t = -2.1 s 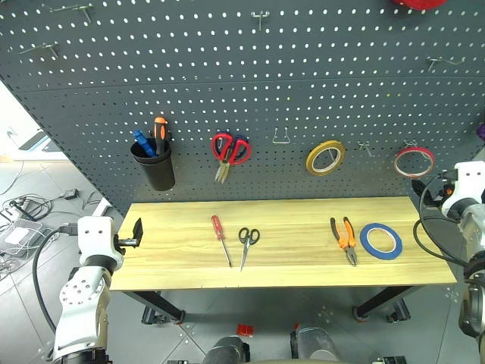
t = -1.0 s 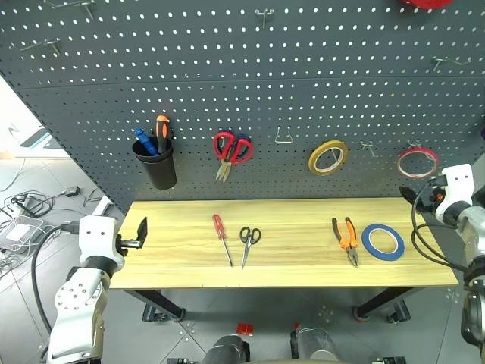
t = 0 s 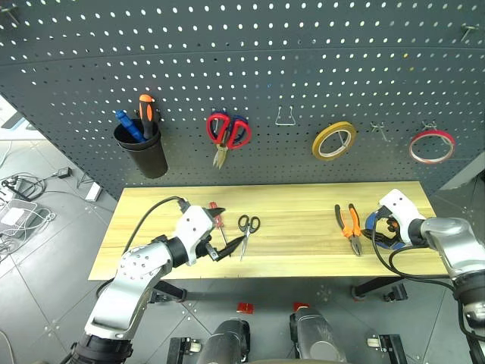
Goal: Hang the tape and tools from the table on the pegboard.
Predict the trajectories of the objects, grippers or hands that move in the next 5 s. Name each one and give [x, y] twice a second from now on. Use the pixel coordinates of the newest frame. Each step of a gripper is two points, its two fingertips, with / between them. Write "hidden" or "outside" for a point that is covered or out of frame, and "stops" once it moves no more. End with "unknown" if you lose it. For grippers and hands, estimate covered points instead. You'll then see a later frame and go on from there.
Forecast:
blue tape roll: [386, 230] [386, 225] [382, 224] [400, 190] [392, 127] [367, 122] [360, 127] [351, 126] [343, 125] [346, 125] [352, 127]
orange-handled pliers: [351, 228] [351, 223] [349, 223] [346, 220] [341, 217] [336, 215] [332, 213] [327, 211] [313, 203] [272, 170] [239, 58]
small black scissors: [247, 233] hidden hidden [241, 229] [239, 228] [234, 229] [231, 228] [229, 229] [226, 230] [227, 228] [229, 226]
red-handled screwdriver: [221, 227] [217, 223] [217, 223] [214, 222] [212, 224] [208, 227] [205, 227] [201, 227] [197, 228] [198, 226] [201, 223]
left gripper: [246, 235]/[225, 209] [280, 241]/[267, 210] [285, 249]/[273, 215] [286, 233]/[270, 202] [285, 201]/[264, 169] [276, 211]/[258, 178] [253, 228]/[238, 197] [252, 228]/[237, 197] [248, 225]/[231, 197] [228, 207]/[202, 186] [221, 158]/[186, 143]
right gripper: [361, 231]/[383, 214] [363, 237]/[380, 224] [369, 234]/[377, 227] [387, 209]/[393, 206] [371, 154]/[377, 151] [348, 167]/[359, 161] [329, 213]/[352, 203] [322, 217]/[340, 212] [311, 210]/[320, 208] [269, 181]/[277, 178] [233, 79]/[245, 76]

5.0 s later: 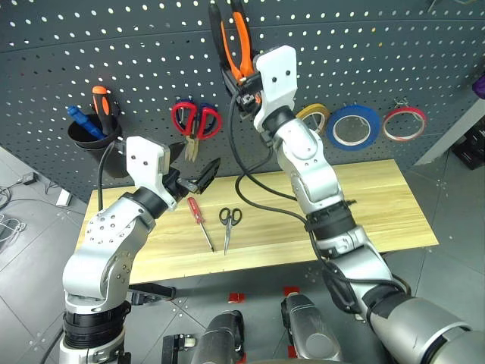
blue tape roll: [352, 127] [360, 128] [366, 129] stops
orange-handled pliers: [239, 58] [249, 69] [262, 84] [274, 87] stops
small black scissors: [229, 226] [232, 225] [234, 224] [235, 224] [235, 223] [226, 213] [214, 201] [201, 182] [186, 143] [197, 133] [199, 128]
left gripper: [221, 158]/[186, 143] [221, 155]/[185, 142] [221, 164]/[186, 155] [223, 202]/[193, 199] [239, 230]/[218, 227] [229, 221]/[216, 219] [216, 204]/[208, 203] [201, 182]/[197, 182] [185, 146]/[180, 145] [197, 137]/[193, 136] [208, 143]/[180, 138]
right gripper: [233, 79]/[245, 76] [243, 89]/[253, 86] [256, 112]/[269, 107] [269, 160]/[297, 144] [259, 216]/[274, 190] [259, 216]/[273, 187] [261, 212]/[274, 178] [261, 204]/[274, 166] [254, 182]/[270, 143] [249, 174]/[265, 135] [242, 173]/[258, 133]

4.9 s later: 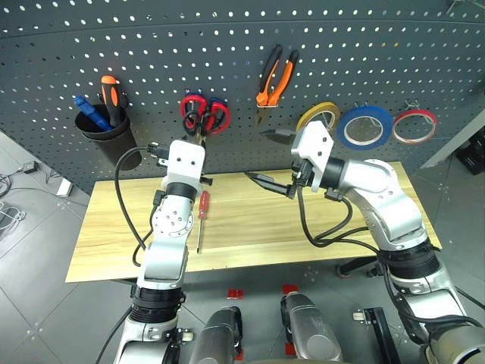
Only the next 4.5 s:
red-handled screwdriver: [202, 219] [201, 218] [199, 218] [190, 217] [153, 202] [73, 126] [48, 60] [55, 64] [71, 88] [87, 111]
left gripper: [202, 136]/[195, 135] [209, 173]/[182, 169] [210, 209]/[184, 208] [196, 211]/[186, 210] [162, 192]/[152, 191] [85, 112]/[67, 111] [56, 39]/[38, 39] [72, 51]/[40, 54] [107, 104]/[65, 108] [142, 158]/[89, 162]
right gripper: [245, 173]/[260, 133] [234, 190]/[250, 154] [224, 212]/[240, 180] [222, 215]/[237, 183] [217, 208]/[233, 173] [201, 190]/[220, 150] [195, 178]/[217, 142] [206, 180]/[228, 147] [226, 185]/[249, 156] [246, 190]/[269, 165]

